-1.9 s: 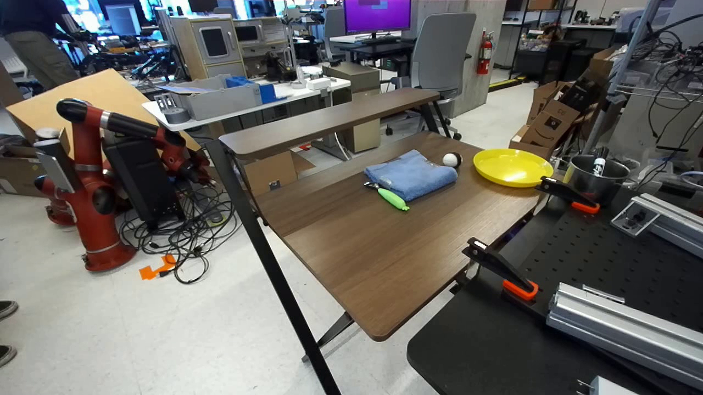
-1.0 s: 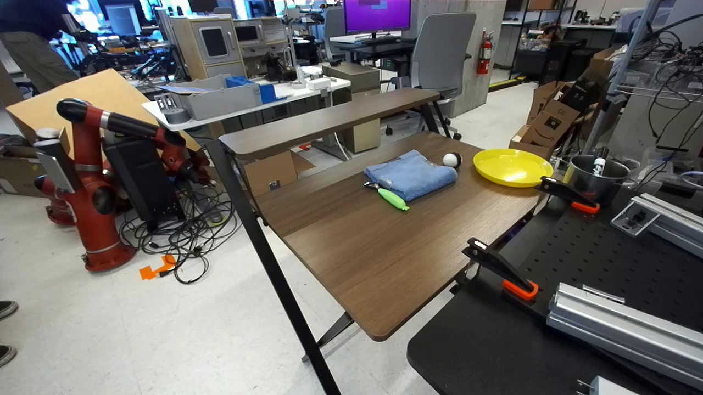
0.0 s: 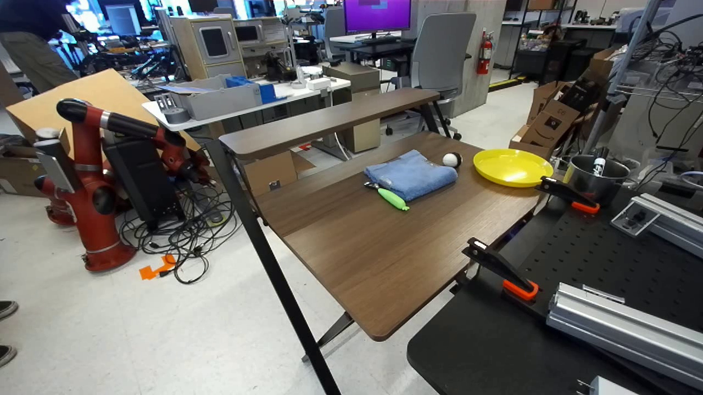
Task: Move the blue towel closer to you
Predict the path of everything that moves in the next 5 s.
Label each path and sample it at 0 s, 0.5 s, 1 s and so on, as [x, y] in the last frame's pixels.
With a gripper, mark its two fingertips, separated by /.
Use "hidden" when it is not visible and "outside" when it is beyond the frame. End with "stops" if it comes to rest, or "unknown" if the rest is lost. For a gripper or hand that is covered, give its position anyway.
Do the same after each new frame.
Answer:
blue towel: [411, 176] [411, 176] [411, 176] [411, 176] [411, 176] [411, 176] [411, 176] [413, 178] [415, 180] [418, 181] [426, 185]
gripper: outside outside [481, 39]/[458, 30] [436, 82]/[409, 80] [422, 114]/[395, 116] [418, 139]/[392, 143] [421, 156]/[395, 163] [422, 164]/[397, 174] [424, 174]/[401, 187] [424, 173]/[403, 188] [430, 174]/[410, 191]

